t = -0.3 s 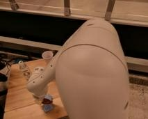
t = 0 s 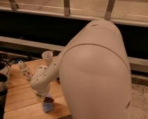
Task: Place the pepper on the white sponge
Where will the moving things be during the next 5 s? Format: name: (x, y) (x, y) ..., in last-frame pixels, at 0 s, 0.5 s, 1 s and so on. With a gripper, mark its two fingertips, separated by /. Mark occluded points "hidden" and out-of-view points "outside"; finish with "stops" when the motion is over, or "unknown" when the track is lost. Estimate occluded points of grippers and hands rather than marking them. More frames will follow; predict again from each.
robot's right gripper: (43, 99)/(43, 97) (44, 97)/(45, 95) (45, 97)/(46, 94) (44, 99)/(46, 95) (44, 100)/(45, 97) (46, 98)/(47, 96) (45, 100)/(46, 98) (40, 105)/(44, 94) (40, 106)/(46, 92) (42, 102)/(44, 96) (41, 104)/(45, 95)

